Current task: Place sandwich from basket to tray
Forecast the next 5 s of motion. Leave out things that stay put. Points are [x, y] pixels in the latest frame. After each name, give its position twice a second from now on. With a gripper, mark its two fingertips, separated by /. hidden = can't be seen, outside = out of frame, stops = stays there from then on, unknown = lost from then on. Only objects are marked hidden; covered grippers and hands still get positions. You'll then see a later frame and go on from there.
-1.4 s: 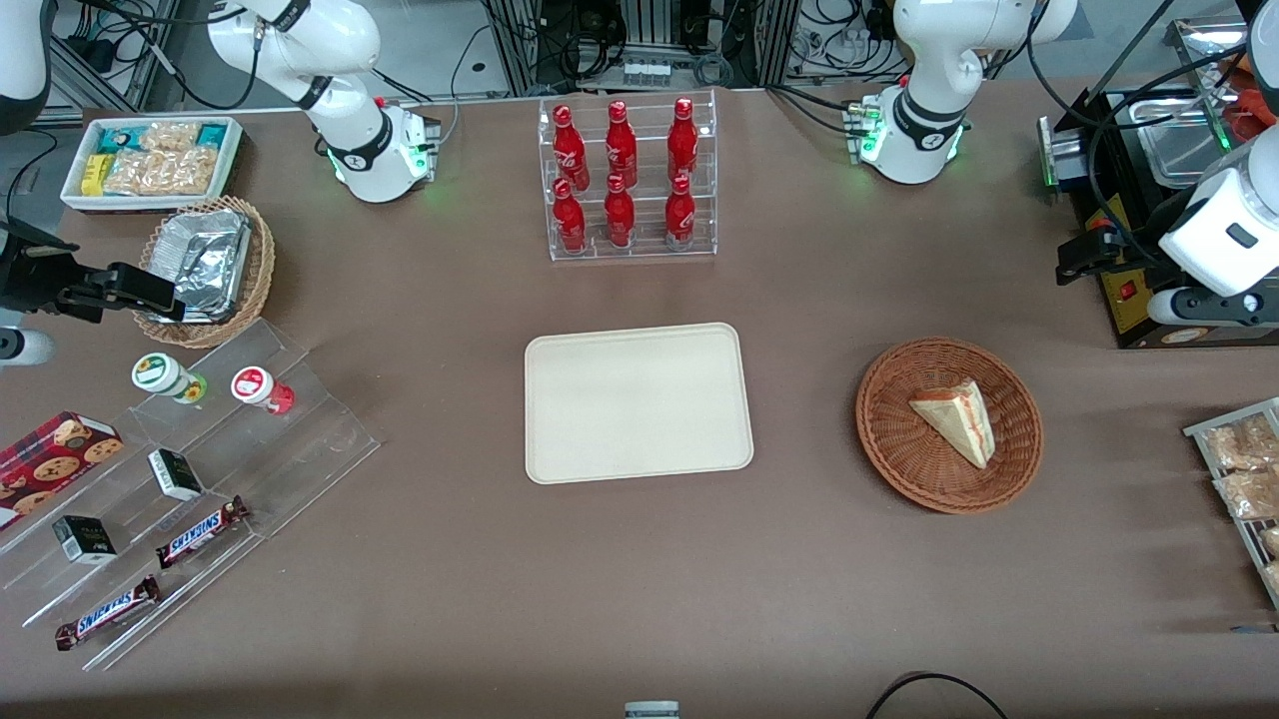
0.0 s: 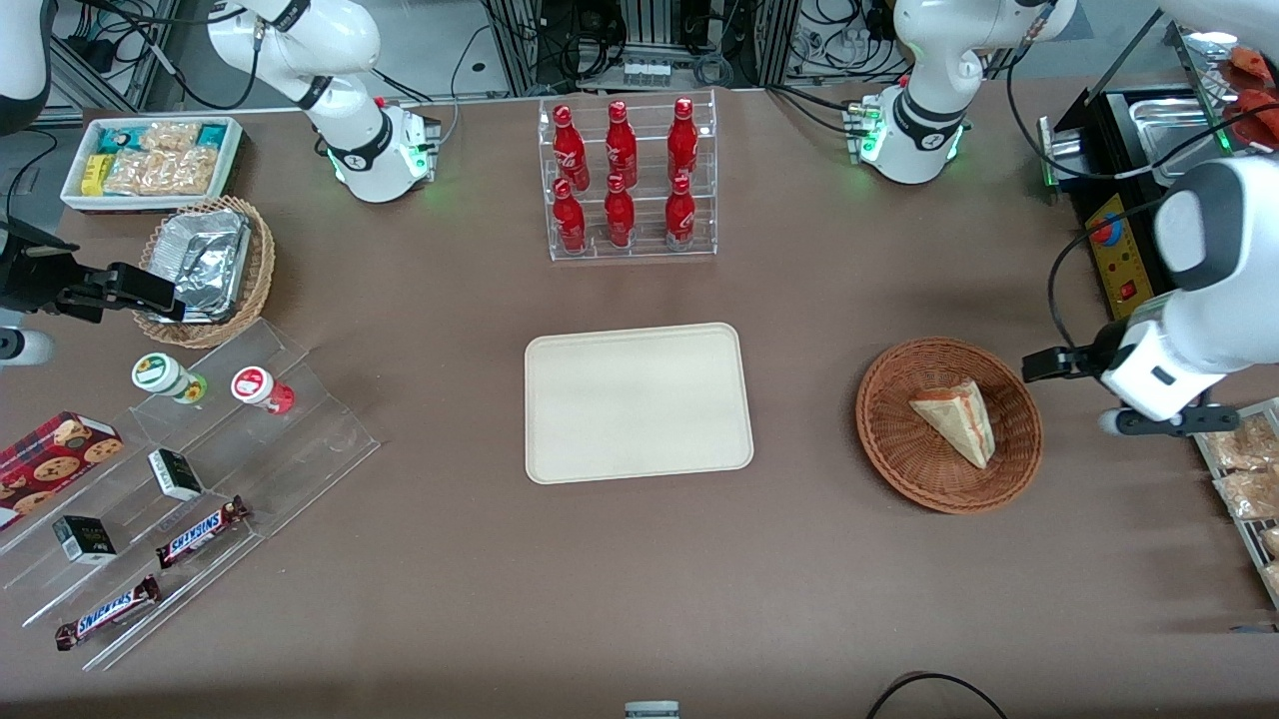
triangular sandwich: [959, 419] [959, 419] [959, 419] [959, 419] [959, 419] [957, 419] [941, 419] [925, 418] [858, 418] [745, 418] [676, 410]
gripper: [1027, 376]/[1092, 372] [997, 386]/[1053, 370] [958, 398]/[1005, 370] [957, 408]/[1001, 377] [954, 420]/[993, 387] [949, 418]/[985, 384] [954, 408]/[970, 391] [966, 403]/[975, 395] [859, 392]/[868, 388] [739, 392]/[748, 389] [664, 382]/[673, 379]

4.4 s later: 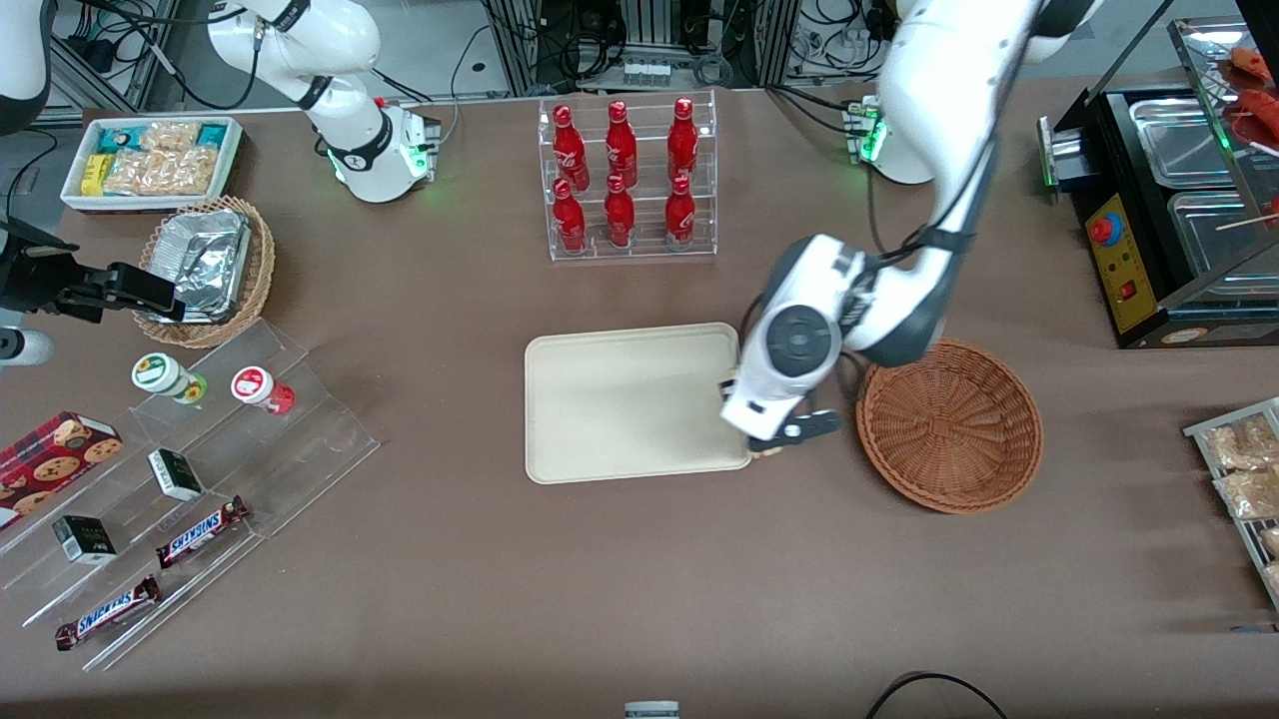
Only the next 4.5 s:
triangular sandwich: [761, 419] [679, 411] [659, 405] stops
gripper: [755, 391]/[765, 388] [670, 384]/[680, 381] [645, 375]/[655, 373] [647, 379]/[656, 377] [645, 382]/[656, 379] [623, 389]/[668, 375] [613, 371]/[672, 358] [706, 387]/[771, 387] [850, 390]/[919, 400] [990, 357]/[1064, 364]

